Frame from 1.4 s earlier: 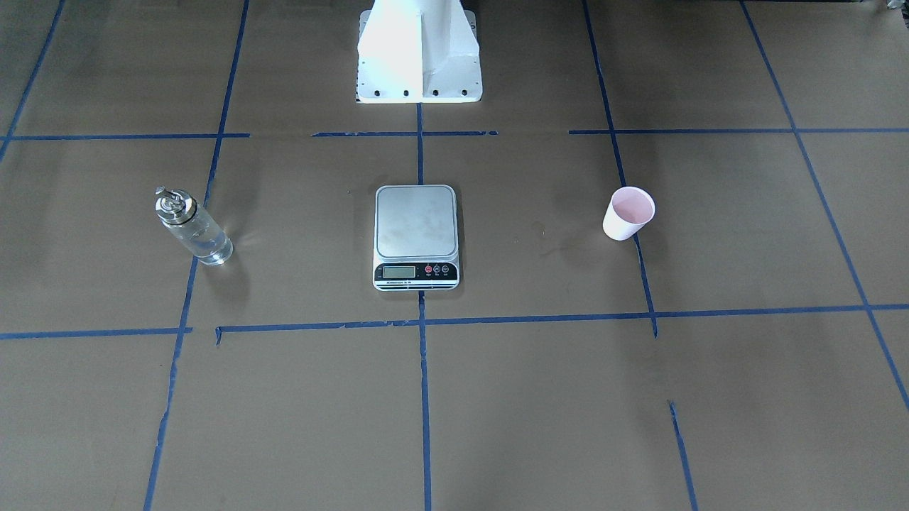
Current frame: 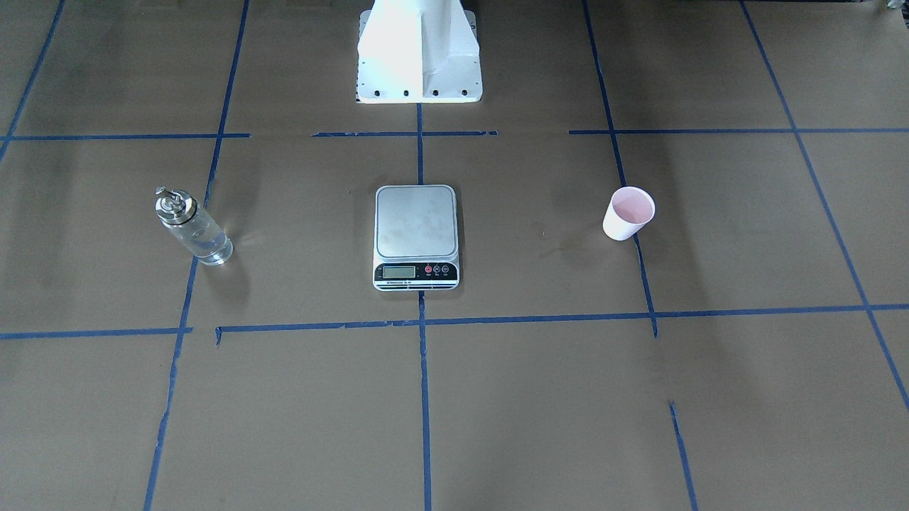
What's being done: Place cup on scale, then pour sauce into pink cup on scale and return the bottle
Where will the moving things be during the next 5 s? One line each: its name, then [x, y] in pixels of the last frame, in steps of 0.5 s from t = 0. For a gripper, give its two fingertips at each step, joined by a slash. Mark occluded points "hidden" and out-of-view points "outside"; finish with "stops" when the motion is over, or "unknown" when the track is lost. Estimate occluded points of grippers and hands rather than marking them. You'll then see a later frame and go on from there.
pink cup: [628, 213] [628, 213] [628, 213] [628, 213] [628, 213] [628, 213] [612, 214] [557, 218] [503, 222] [463, 223] [442, 221]
robot's left gripper: outside outside [862, 209]/[808, 178] [730, 209]/[684, 192] [699, 220]/[654, 213] [666, 221]/[630, 217] [645, 219]/[634, 218] [634, 221]/[632, 221] [550, 234]/[548, 234] [463, 225]/[461, 224] [436, 217]/[434, 217]

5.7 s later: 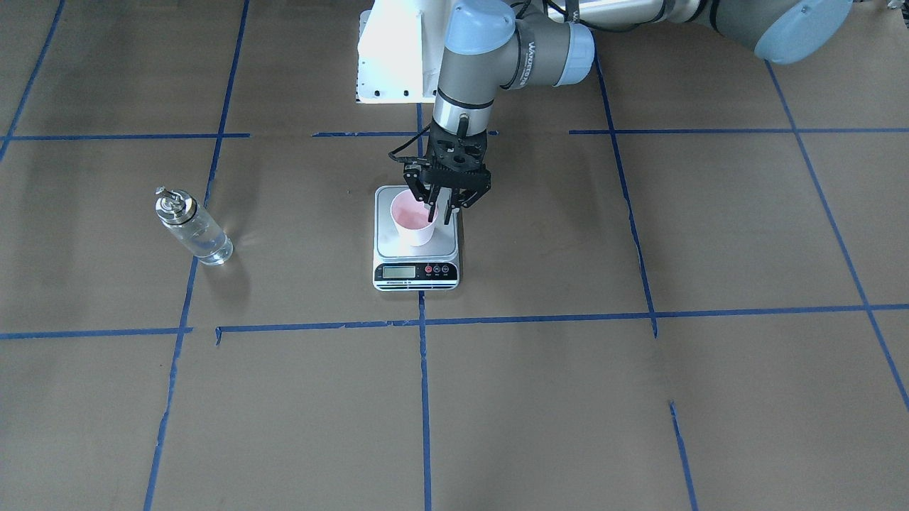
robot's left gripper: [444, 222]/[431, 220] [476, 218]/[426, 207] [606, 243]/[545, 226] [907, 265]/[824, 247] outside outside outside stops
robot's right gripper: outside outside outside [34, 176]/outside [154, 138]/[96, 150] [202, 132]/[147, 142] [221, 164]/[172, 173] [220, 195]/[172, 203] [223, 203]/[173, 212] [225, 213]/[173, 221] [227, 230]/[174, 237]

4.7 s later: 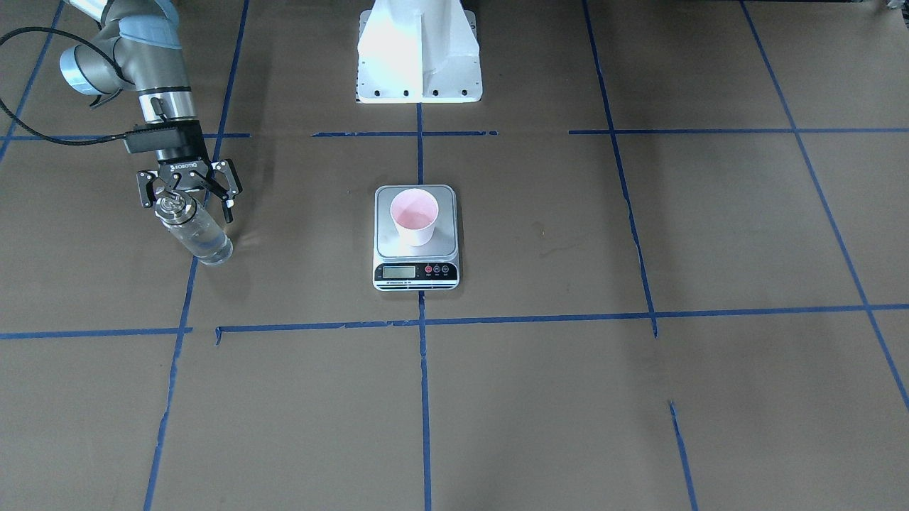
clear glass bottle with metal spout: [195, 227] [195, 227] [195, 227] [191, 229] [187, 227] [190, 228] [203, 236] [216, 244] [243, 238] [281, 223] [307, 212]
robot's right gripper: [229, 222]/[177, 230] [224, 233]/[170, 241] [227, 237]/[173, 244] [225, 239]/[173, 246] [214, 245]/[175, 250] [208, 244]/[165, 250] [200, 252]/[153, 258] [229, 263]/[183, 268] [272, 259]/[231, 260] [315, 238]/[286, 234] [310, 233]/[295, 223]

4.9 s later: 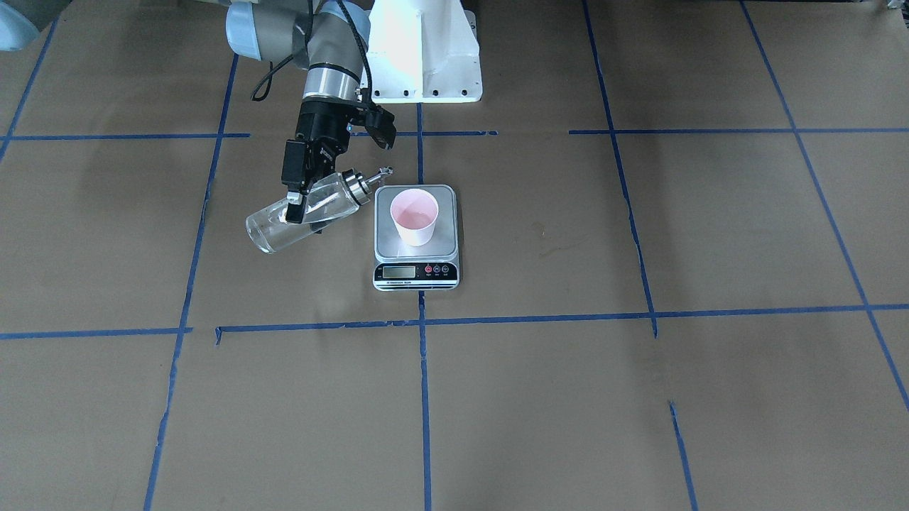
robot's right gripper: [313, 232]/[294, 224] [302, 236]/[292, 225] [292, 238]/[288, 226] [292, 237]/[290, 224] [292, 237]/[290, 224] [292, 237]/[290, 224] [291, 238]/[289, 225] [291, 238]/[290, 225] [294, 238]/[289, 224] [317, 238]/[291, 229] [339, 226]/[300, 226]

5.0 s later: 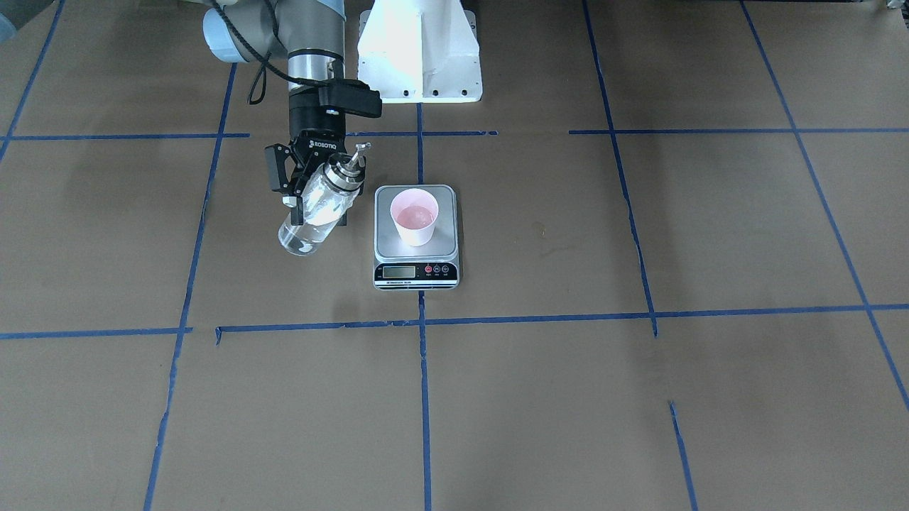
clear glass bottle with metal spout: [321, 204] [273, 210] [226, 216] [198, 223] [170, 230] [177, 228] [184, 227] [188, 225] stops
robot's right gripper: [339, 226]/[300, 226] [326, 223]/[284, 230] [255, 233]/[215, 238] [208, 238]/[169, 243] [197, 246]/[159, 250] [208, 244]/[169, 248] [212, 243]/[174, 246] [216, 241]/[178, 244] [218, 240]/[180, 244] [221, 238]/[176, 242] [226, 234]/[172, 239]

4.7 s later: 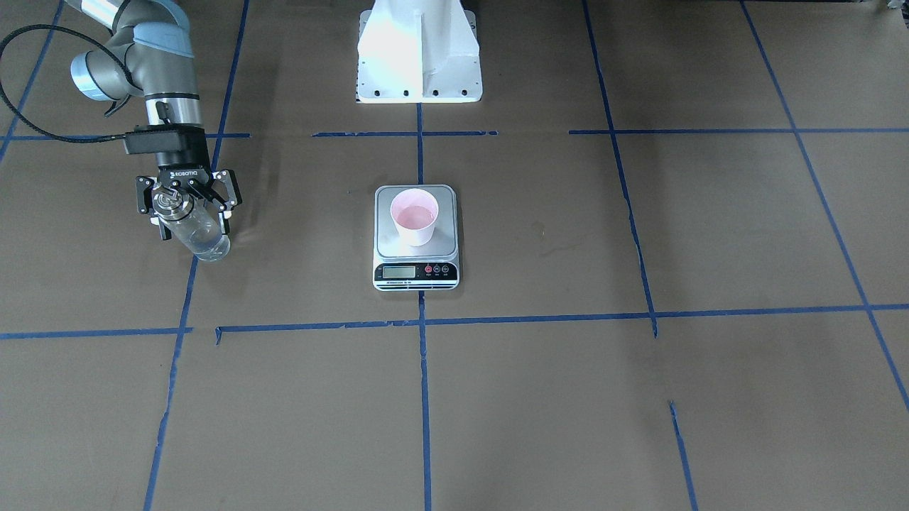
robot's right gripper: [225, 234]/[171, 240] [230, 230]/[177, 236] [238, 216]/[187, 223] [214, 202]/[162, 209] [186, 190]/[133, 198] [130, 206]/[70, 217] outside outside outside outside outside

